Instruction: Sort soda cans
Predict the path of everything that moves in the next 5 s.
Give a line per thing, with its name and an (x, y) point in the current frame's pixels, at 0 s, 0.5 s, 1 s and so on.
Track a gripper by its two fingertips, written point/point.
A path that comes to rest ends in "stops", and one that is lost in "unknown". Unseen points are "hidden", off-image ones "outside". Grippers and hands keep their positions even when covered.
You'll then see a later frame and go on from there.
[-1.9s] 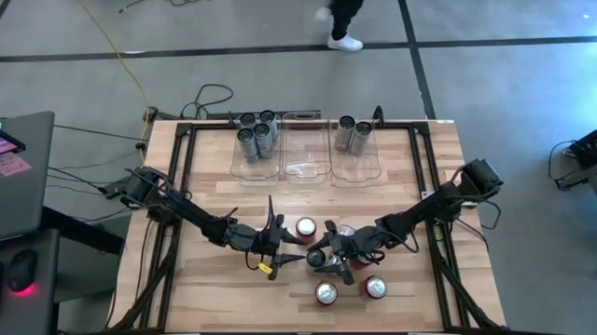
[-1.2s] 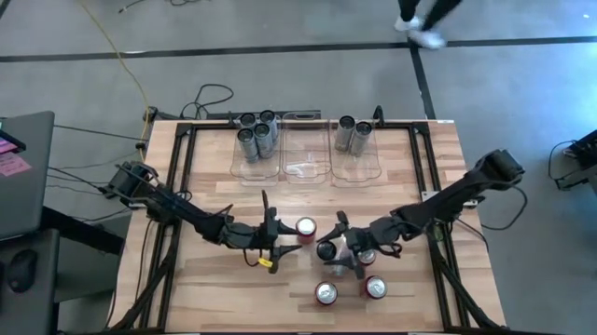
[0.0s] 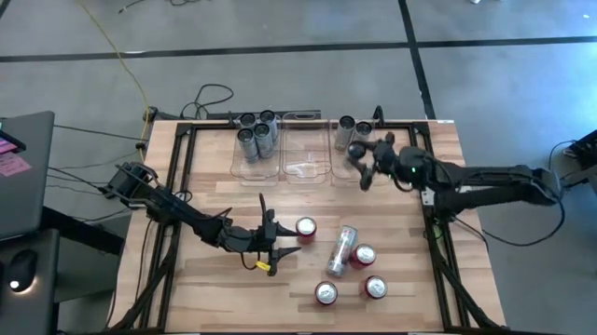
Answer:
robot's left gripper: (300, 236)/(301, 248) (300, 235)/(301, 247) (299, 236)/(300, 248) (298, 235)/(300, 247) (297, 236)/(298, 247) (296, 231)/(298, 242) (297, 225)/(299, 236) (301, 227)/(301, 239) stops
robot's right gripper: (346, 158)/(355, 143) (343, 153)/(352, 141) (337, 151)/(347, 141) (336, 150)/(347, 138) (339, 146)/(351, 133) (343, 168)/(350, 150) (345, 204)/(345, 186) (343, 233)/(342, 216) (339, 246)/(341, 228) (338, 258)/(343, 239) (344, 279)/(343, 259)

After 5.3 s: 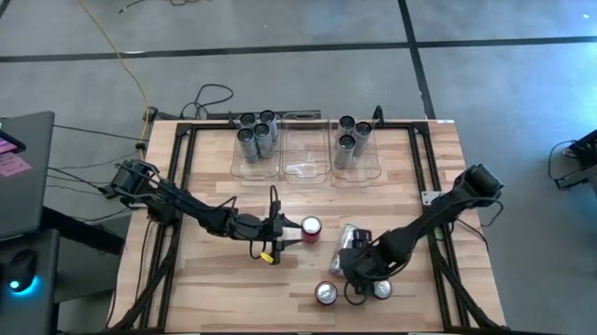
slim silver can: (343, 249) (342, 237) (333, 229) (331, 229) (330, 230) (330, 233) (329, 229) (332, 212) (356, 182) (386, 157) (389, 160)
robot's left gripper: (303, 228)/(303, 240) (303, 228)/(303, 240) (299, 230)/(299, 241) (294, 235)/(294, 246) (287, 240)/(286, 252) (286, 240)/(284, 251) (284, 238)/(283, 249) (287, 236)/(286, 247) (285, 231)/(284, 243) (285, 227)/(285, 239) (290, 219)/(290, 231)
robot's right gripper: (353, 276)/(353, 256) (349, 252)/(355, 234) (339, 245)/(350, 230) (331, 227)/(346, 218) (324, 212)/(340, 211) (320, 224)/(337, 221) (321, 223)/(335, 218) (315, 206)/(327, 197) (344, 176)/(360, 167) (384, 157)/(399, 151) (383, 159)/(398, 153)

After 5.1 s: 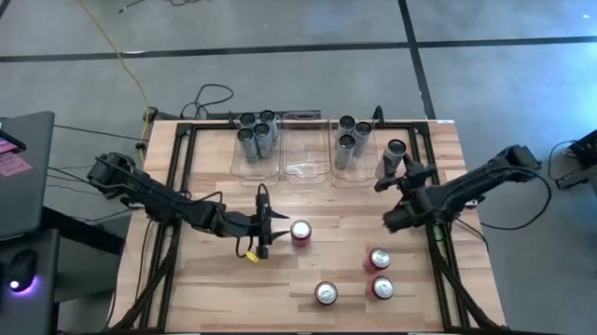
slim silver can: (390, 160) (381, 152) (371, 153) (357, 149) (316, 154) (309, 149) (343, 143) (360, 154) (371, 151) stops
robot's right gripper: (383, 156)/(398, 151) (374, 145)/(390, 143) (364, 144)/(380, 142) (345, 142)/(362, 136) (307, 157)/(318, 142) (303, 153)/(311, 136) (337, 145)/(344, 129) (359, 157)/(365, 143) (370, 149)/(380, 140) (369, 150)/(378, 141) (364, 154)/(374, 146)

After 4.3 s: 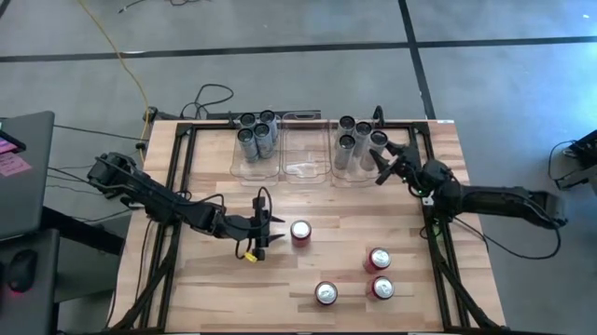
slim silver can: (373, 151) (370, 153) (367, 155) (364, 158) (361, 163) stops
robot's left gripper: (285, 223)/(285, 234) (286, 222)/(286, 234) (286, 222)/(286, 234) (286, 222)/(286, 234) (286, 222)/(286, 234) (284, 222)/(285, 234) (285, 222)/(285, 234) (291, 221)/(291, 240) (293, 214)/(293, 239) (302, 218)/(302, 243) (305, 220)/(304, 243)
robot's right gripper: (370, 149)/(380, 140) (366, 152)/(376, 144) (363, 154)/(373, 145) (360, 157)/(372, 147) (357, 160)/(371, 146) (358, 156)/(372, 143) (360, 174)/(364, 155) (359, 197)/(356, 174) stops

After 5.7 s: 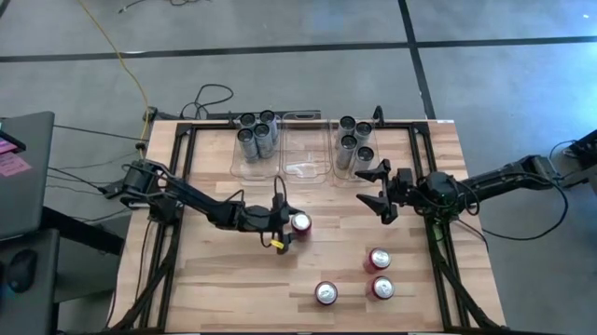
red soda can: (301, 225) (304, 195) (306, 165) (309, 135) (311, 135) (316, 148) (316, 156) stops
robot's left gripper: (305, 215)/(307, 233) (300, 203)/(304, 221) (306, 150)/(312, 168) (307, 121)/(316, 134) (311, 122)/(321, 134) (319, 138)/(326, 152) (320, 140)/(329, 156) (318, 136)/(326, 154) (313, 184)/(310, 208) (313, 241)/(305, 264) (319, 266)/(307, 287)
robot's right gripper: (357, 195)/(355, 173) (363, 185)/(362, 161) (363, 184)/(362, 161) (364, 184)/(362, 161) (362, 183)/(362, 159) (362, 184)/(361, 160) (362, 189)/(361, 165) (363, 190)/(361, 166) (368, 195)/(365, 169) (372, 200)/(367, 174) (367, 202)/(363, 175)

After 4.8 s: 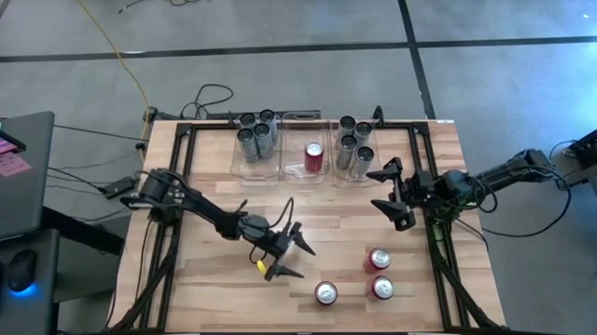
red soda can: (326, 293) (326, 294) (328, 295) (328, 295) (328, 295) (328, 295) (328, 278) (309, 215) (300, 167) (302, 154) (302, 154)
robot's left gripper: (315, 256)/(304, 277) (327, 275)/(315, 296) (325, 285)/(312, 305) (330, 283)/(317, 304) (336, 288)/(322, 311) (340, 292)/(327, 313) (338, 273)/(331, 293) (321, 208)/(320, 230) (306, 154)/(311, 172) (305, 143)/(313, 158) (304, 144)/(312, 157)

